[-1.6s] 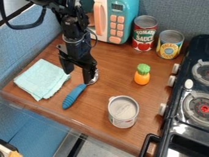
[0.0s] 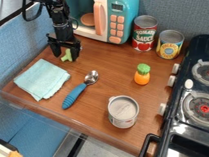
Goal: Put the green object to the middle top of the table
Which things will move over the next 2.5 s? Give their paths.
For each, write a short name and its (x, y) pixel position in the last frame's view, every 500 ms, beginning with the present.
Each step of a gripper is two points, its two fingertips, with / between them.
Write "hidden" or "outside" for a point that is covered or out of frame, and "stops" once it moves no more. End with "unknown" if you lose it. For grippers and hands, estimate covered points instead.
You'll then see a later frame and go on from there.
green toy broccoli: (68, 55) (79, 53) (90, 51) (104, 55) (120, 64) (120, 66)
black robot gripper: (57, 56)/(74, 60) (70, 55)/(86, 59) (83, 53)/(97, 57) (98, 57)/(112, 62) (114, 66)/(128, 70) (113, 68)/(129, 74)

